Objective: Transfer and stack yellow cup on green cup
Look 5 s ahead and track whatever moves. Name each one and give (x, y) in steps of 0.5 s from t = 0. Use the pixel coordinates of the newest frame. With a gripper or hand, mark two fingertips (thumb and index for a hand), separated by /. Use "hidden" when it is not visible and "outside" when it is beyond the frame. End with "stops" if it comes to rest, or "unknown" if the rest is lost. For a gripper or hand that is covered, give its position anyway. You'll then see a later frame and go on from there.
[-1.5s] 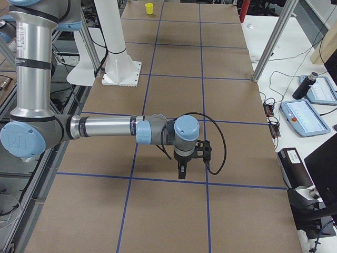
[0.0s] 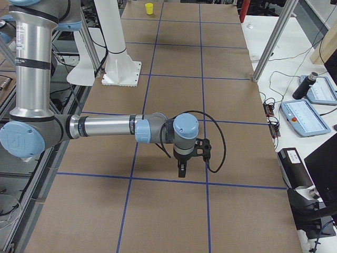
human hand: outside outside outside outside (330, 10)/(331, 15) (327, 10)/(330, 15) (322, 10)/(328, 16) (320, 11)/(323, 16) (318, 11)/(321, 16) stops
robot's left gripper: outside outside outside/(185, 0) outside outside/(179, 3) (163, 2)/(171, 7) outside/(166, 1) (153, 3)/(161, 4) (152, 6)/(159, 7) (150, 7)/(157, 7) (147, 8)/(154, 9)
robot's right gripper: (182, 155)/(181, 173) (182, 155)/(182, 173) (182, 154)/(182, 172) (179, 150)/(179, 168) (175, 150)/(175, 168) (176, 149)/(176, 167) (177, 148)/(177, 166) stops

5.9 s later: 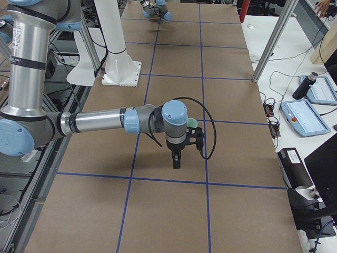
yellow cup: hidden hidden hidden hidden hidden hidden hidden hidden (192, 6) (198, 12) (207, 24)
robot's left gripper: (146, 7)/(152, 7) (145, 7)/(152, 7) (144, 8)/(151, 7) (144, 8)/(150, 8) (144, 7)/(149, 7) (142, 3)/(148, 3) outside/(150, 1) outside/(165, 0) outside/(184, 2) (196, 8)/(202, 12) (207, 23)/(212, 26)

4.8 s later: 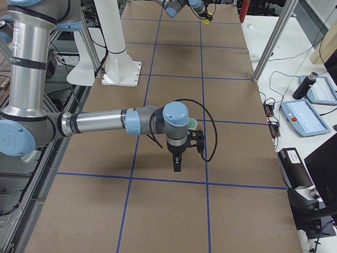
yellow cup: (206, 18) (208, 31) (202, 40) (195, 48) (191, 53) (188, 55) (182, 59) (179, 60) hidden hidden hidden
robot's left gripper: (204, 16)/(210, 20) (209, 31)/(212, 34) (203, 43)/(202, 47) (198, 51)/(194, 54) (192, 58)/(187, 61) (188, 65)/(183, 68) (186, 66)/(179, 68) (183, 66)/(175, 67) (183, 63)/(175, 64) stops
robot's right gripper: (178, 151)/(178, 169) (177, 149)/(177, 167) (177, 146)/(177, 165) (183, 137)/(184, 154) (197, 104)/(201, 118) (197, 82)/(201, 95) (198, 76)/(203, 88) (195, 67)/(200, 79) (190, 62)/(194, 74) (187, 59)/(190, 71) (184, 59)/(186, 71)

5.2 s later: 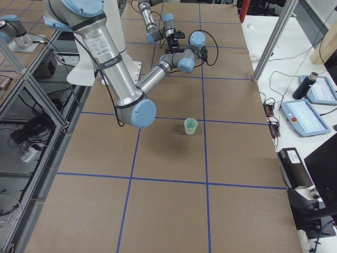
robot's right gripper: (183, 60)/(186, 71) (183, 60)/(185, 71) (182, 61)/(184, 70) (180, 61)/(182, 69) (179, 63)/(180, 68) (179, 64)/(179, 68) (179, 65)/(179, 68) (179, 66)/(179, 66) (179, 65)/(179, 66) (178, 67)/(178, 68) (182, 73)/(182, 74)

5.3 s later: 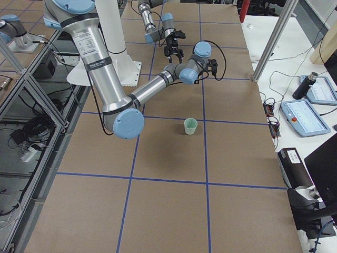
yellow cup: hidden hidden hidden (196, 114) (193, 116) (190, 117) (190, 118) (190, 119) (190, 122) (191, 124) hidden
robot's left gripper: (180, 63)/(171, 63) (184, 63)/(176, 63) (188, 62)/(181, 63) (189, 61)/(181, 63) (189, 61)/(181, 63) (189, 62)/(181, 63) (189, 62)/(181, 64) (189, 62)/(181, 64) (189, 62)/(181, 64) (192, 60)/(185, 62) (205, 45)/(200, 48)
robot's right gripper: (193, 79)/(193, 80) (208, 92)/(208, 93) (204, 110)/(204, 110) (199, 117)/(200, 118) (196, 118)/(196, 118) (195, 120)/(195, 121) (195, 121)/(195, 122) (194, 121)/(195, 122) (194, 118)/(196, 124) (196, 114)/(199, 126) (200, 120)/(202, 133)

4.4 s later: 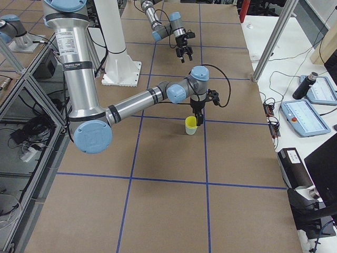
robot's left gripper: (190, 61)/(183, 63) (202, 49)/(196, 52) (212, 33)/(207, 38) (210, 20)/(205, 25) (207, 5)/(202, 9) outside outside outside outside outside outside
robot's right gripper: (194, 113)/(198, 125) (199, 118)/(202, 131) (200, 126)/(203, 140) (200, 140)/(203, 157) (195, 151)/(198, 169) (191, 159)/(192, 178) (184, 165)/(183, 184) (183, 162)/(182, 182) stops

